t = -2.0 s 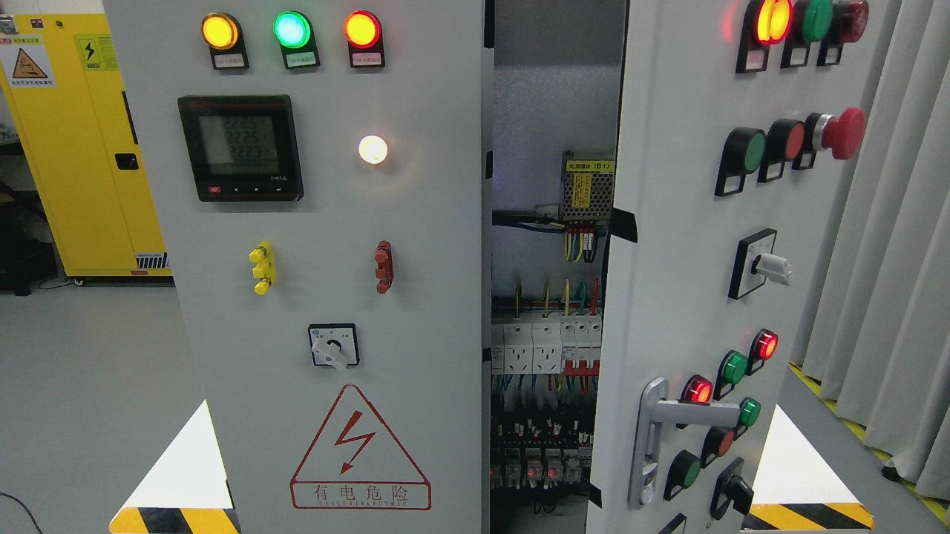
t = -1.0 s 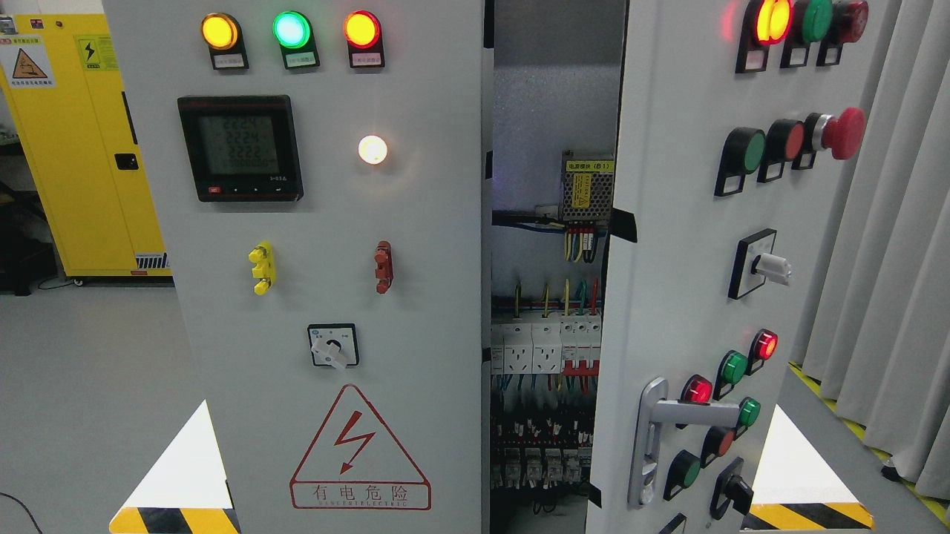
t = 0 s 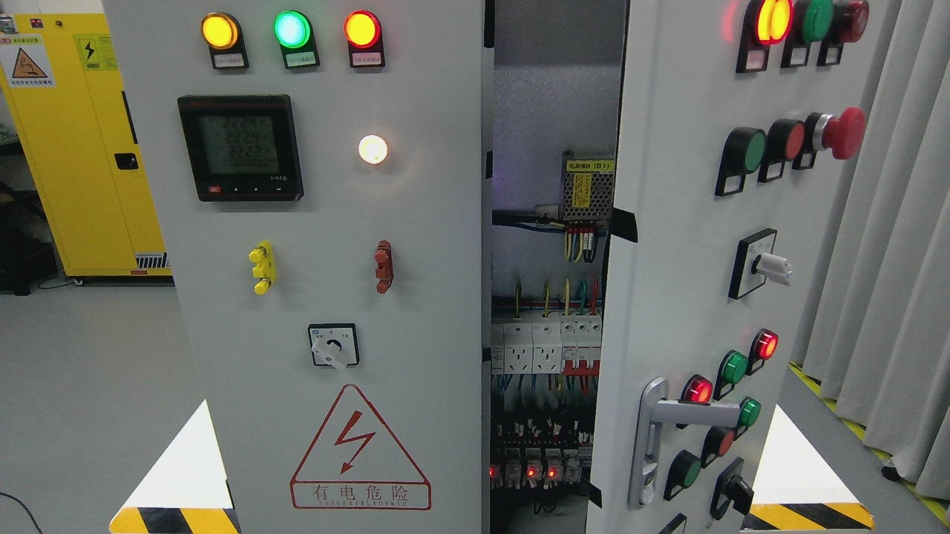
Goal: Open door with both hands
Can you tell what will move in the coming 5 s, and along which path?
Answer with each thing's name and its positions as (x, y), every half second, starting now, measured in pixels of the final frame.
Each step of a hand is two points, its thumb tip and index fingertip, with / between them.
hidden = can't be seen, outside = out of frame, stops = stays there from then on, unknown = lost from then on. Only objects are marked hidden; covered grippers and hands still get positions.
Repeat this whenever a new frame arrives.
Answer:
grey cabinet door with handle and buttons: (718, 245) (718, 245) (718, 245) (718, 245) (718, 245) (718, 245) (718, 245) (718, 245) (720, 245) (728, 245) (759, 248)
left robot hand: outside outside outside (272, 466)/(370, 454) (299, 393)/(412, 395) (358, 314)/(474, 333) (432, 257)/(545, 290) (487, 229)/(592, 272) (538, 204)/(636, 257) (571, 195)/(665, 253) (616, 191)/(716, 254)

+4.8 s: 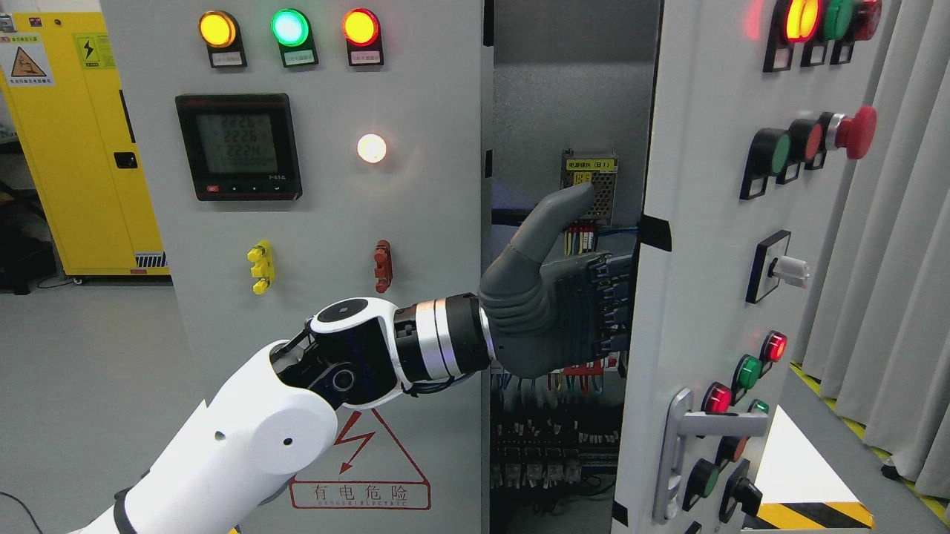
grey cabinet door with handle and buttons: (733, 245) (799, 254) (851, 263) (867, 272) (871, 282) (873, 292) stops
left robot hand: (591, 190)/(683, 251) (655, 192)/(769, 260) (718, 195)/(850, 268) (778, 200)/(910, 274) (845, 211)/(945, 284) (914, 232)/(949, 305) (949, 255)/(949, 329) (948, 245)/(949, 319) (830, 239)/(904, 309) (644, 327)/(747, 370) outside

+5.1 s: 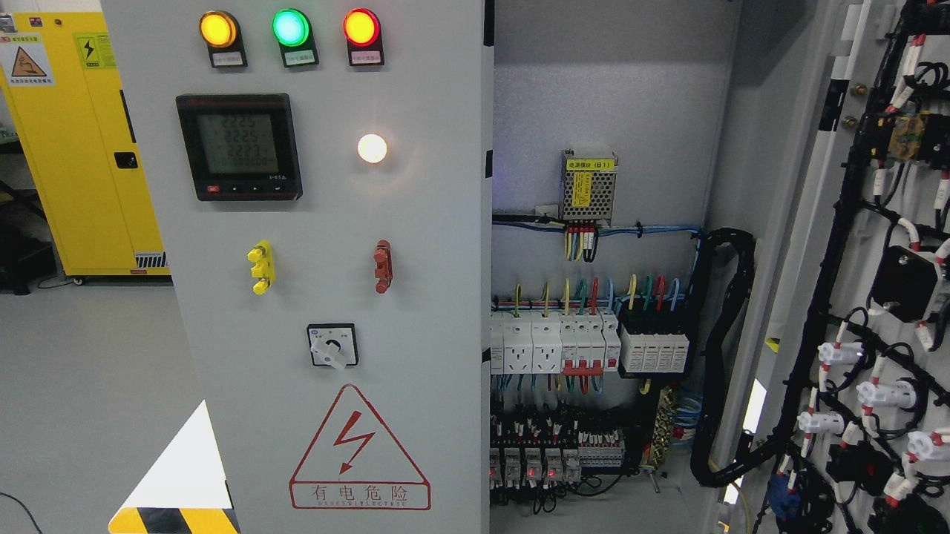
robot's right hand: outside outside outside outside outside outside outside outside outside outside (581, 459)

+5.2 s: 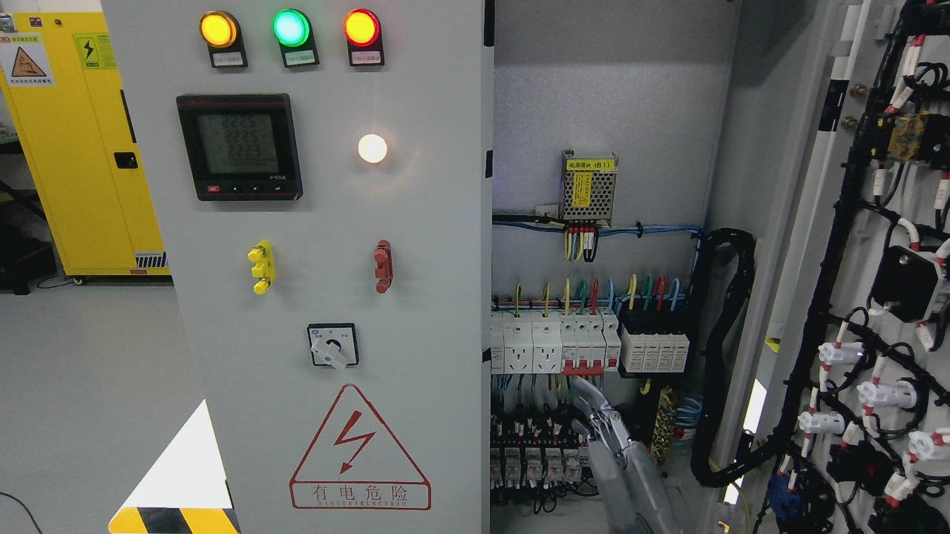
right robot hand: (594, 444)/(572, 380) (576, 383)/(557, 326) (561, 340)/(545, 294) (557, 300)/(527, 269) (556, 280)/(520, 255) (553, 268)/(511, 249) (544, 263)/(499, 248) (534, 261)/(487, 249) (529, 262)/(478, 249) (531, 264)/(474, 253) (535, 263)/(472, 254)

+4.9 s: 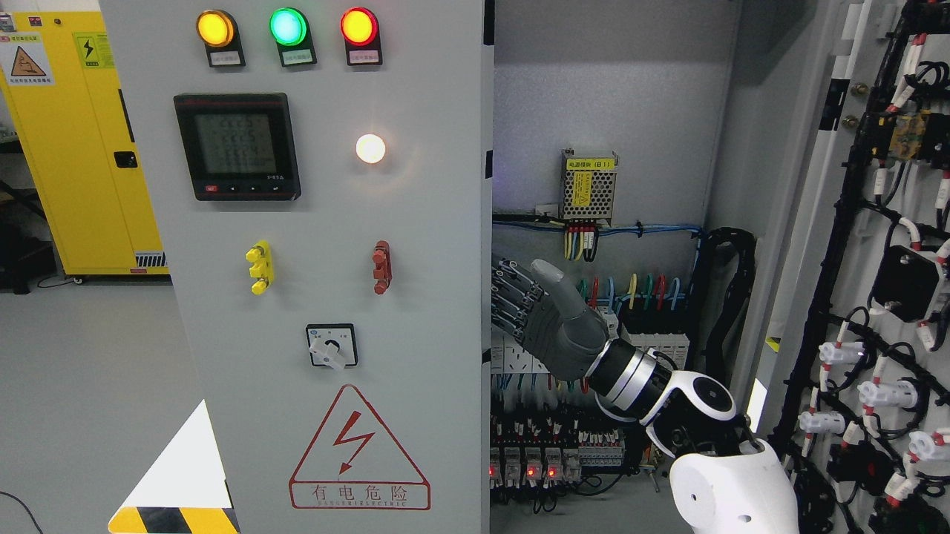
grey cabinet door with meter and warning sign: (327, 249) (327, 249) (325, 249) (313, 249) (186, 255) (116, 258) (106, 274) (97, 289) stops
right robot hand: (534, 263)/(472, 254) (536, 264)/(471, 254) (537, 264)/(468, 254) (536, 268)/(462, 258) (534, 295)/(456, 282) outside outside outside outside outside outside

